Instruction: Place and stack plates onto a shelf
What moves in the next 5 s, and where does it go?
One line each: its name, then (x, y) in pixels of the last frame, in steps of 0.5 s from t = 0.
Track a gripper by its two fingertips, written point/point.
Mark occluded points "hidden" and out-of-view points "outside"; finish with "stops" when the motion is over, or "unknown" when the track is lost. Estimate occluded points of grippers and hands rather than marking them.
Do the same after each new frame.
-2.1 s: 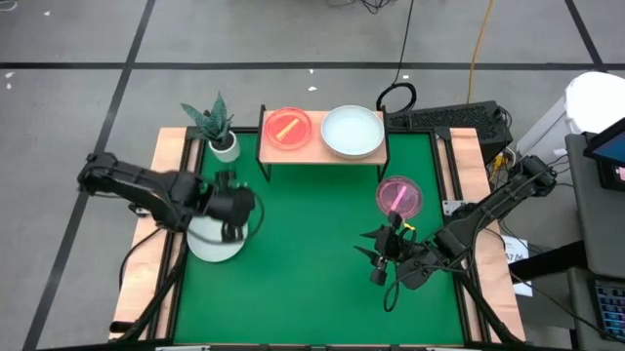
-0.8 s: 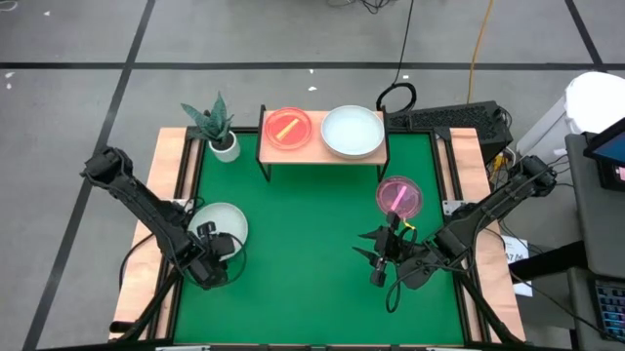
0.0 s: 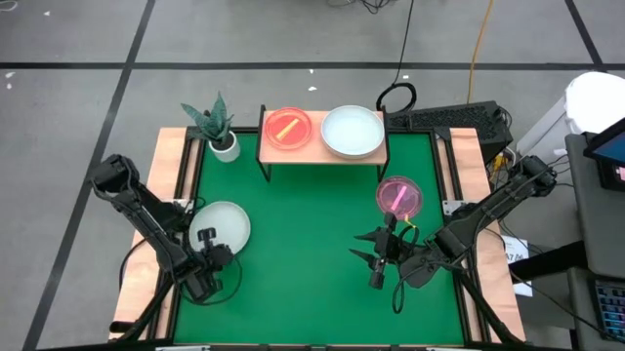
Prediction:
white plate: (220, 229) (245, 236) (271, 241) (279, 243) (286, 244) (290, 248) (300, 236) (320, 218) (335, 183) (346, 140) (350, 124)
robot's left gripper: (226, 258)/(227, 259) (236, 264)/(235, 264) (258, 264)/(257, 265) (261, 262)/(261, 263) (264, 265)/(264, 265) (270, 267)/(269, 268) (284, 256)/(276, 272) (287, 237)/(284, 260) (288, 220)/(290, 244) (291, 216)/(294, 240) (292, 216)/(295, 239)
robot's right gripper: (350, 249)/(353, 238) (337, 261)/(338, 249) (318, 273)/(316, 262) (304, 274)/(302, 263) (306, 265)/(305, 258) (309, 268)/(308, 268) (309, 264)/(309, 264) (326, 251)/(326, 251) (339, 220)/(339, 220) (344, 172)/(344, 172) (350, 149)/(350, 149)

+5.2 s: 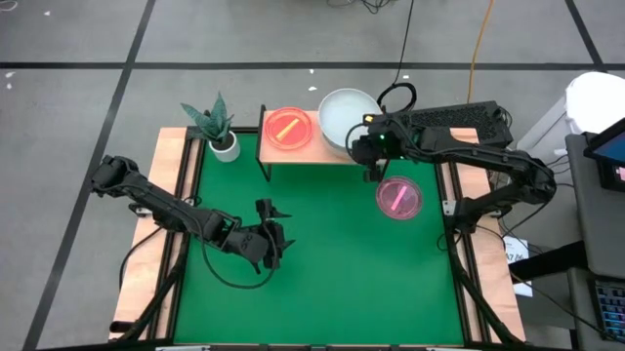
robot's right gripper: (350, 147)/(350, 147) (349, 146)/(349, 146) (349, 146)/(349, 146) (352, 148)/(352, 145) (355, 146)/(355, 141) (361, 165)/(362, 160) (371, 203)/(372, 198) (382, 218)/(383, 213) (390, 219)/(391, 214) (392, 216)/(392, 216) (385, 219)/(385, 219)

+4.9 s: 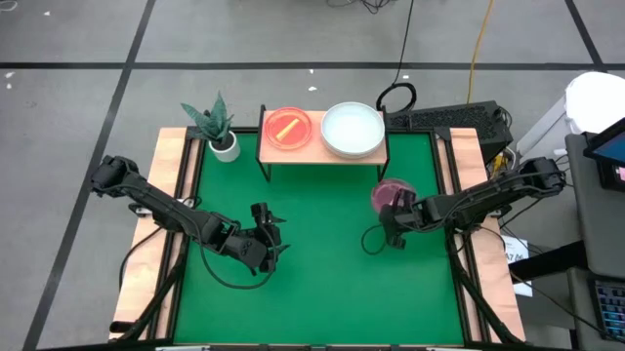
translucent pink plate: (394, 200) (375, 211) (363, 219) (362, 219) (361, 218) (362, 219) (359, 221) (347, 229) (341, 241) stops
robot's left gripper: (287, 221)/(290, 244) (287, 221)/(290, 244) (295, 225)/(296, 248) (318, 230)/(313, 250) (319, 230)/(314, 250) (319, 232)/(314, 251) (319, 232)/(314, 251) (322, 232)/(317, 251) (323, 231)/(318, 242) (322, 245)/(319, 249) (322, 248)/(320, 252)
robot's right gripper: (387, 218)/(387, 218) (372, 233)/(372, 233) (366, 239)/(366, 239) (368, 243)/(368, 243) (371, 243)/(370, 237) (372, 238)/(371, 236) (363, 241)/(363, 241) (355, 248)/(355, 248) (351, 258)/(351, 258) (349, 264)/(349, 264) (349, 264)/(349, 264)

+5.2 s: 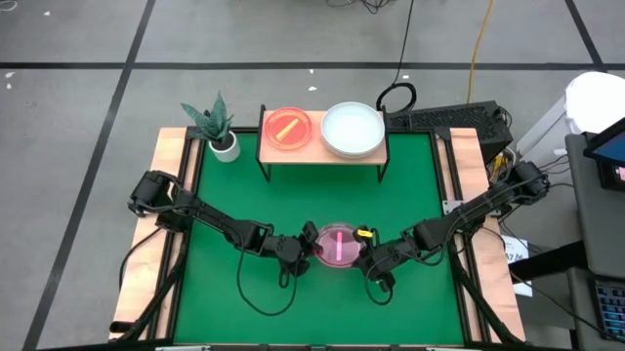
translucent pink plate: (339, 246) (340, 243) (340, 243) (340, 243) (340, 240) (335, 218) (326, 181) (310, 142) (296, 128) (293, 127) (289, 127)
robot's left gripper: (322, 248)/(320, 252) (322, 249)/(320, 252) (323, 249)/(321, 252) (322, 251)/(321, 251) (322, 250)/(322, 250) (321, 237)/(321, 237) (309, 197)/(309, 197) (299, 157)/(299, 157) (288, 143)/(288, 144) (287, 144)/(287, 145) (284, 139)/(285, 144)
robot's right gripper: (350, 264)/(350, 264) (350, 262)/(350, 262) (350, 262)/(350, 262) (349, 261)/(349, 260) (344, 266)/(342, 258) (352, 261)/(350, 250) (361, 259)/(359, 247) (359, 250)/(358, 241) (357, 248)/(357, 246) stops

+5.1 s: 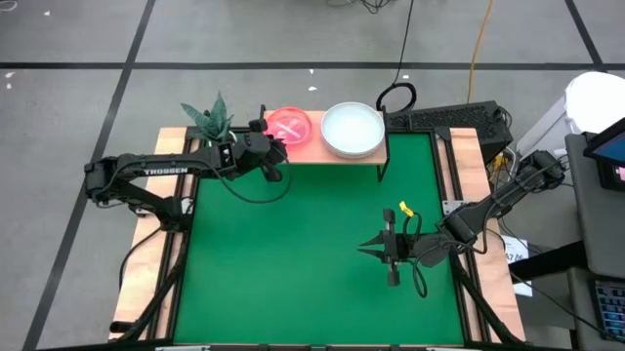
robot's left gripper: (284, 139)/(285, 144) (286, 144)/(288, 149) (282, 138)/(285, 143) (281, 169)/(282, 174) (277, 203)/(277, 209) (265, 212)/(265, 213) (260, 212)/(260, 212) (251, 213)/(251, 214) (250, 218)/(250, 218) (250, 217)/(250, 217) (246, 213)/(246, 213)
robot's right gripper: (357, 248)/(357, 246) (357, 249)/(357, 246) (357, 248)/(357, 246) (357, 246)/(357, 244) (360, 245)/(360, 245) (370, 239)/(370, 239) (381, 236)/(381, 236) (385, 234)/(385, 234) (385, 231)/(385, 231) (385, 232)/(385, 232) (395, 229)/(395, 229)

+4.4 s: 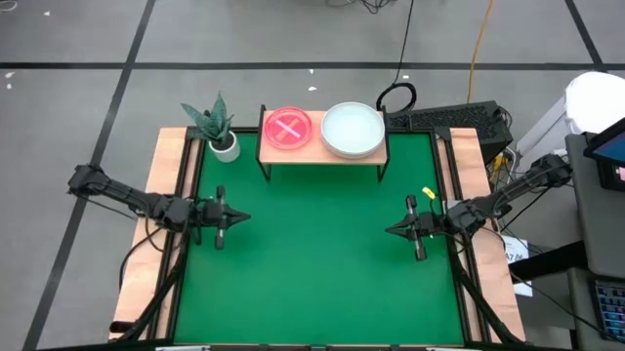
robot's left gripper: (251, 218)/(251, 218) (246, 214)/(246, 214) (245, 211)/(245, 211) (245, 211)/(245, 211) (245, 209)/(245, 209) (246, 204)/(246, 204) stops
robot's right gripper: (385, 232)/(385, 232) (392, 228)/(392, 228) (393, 221)/(393, 221) (391, 217)/(391, 217) stops

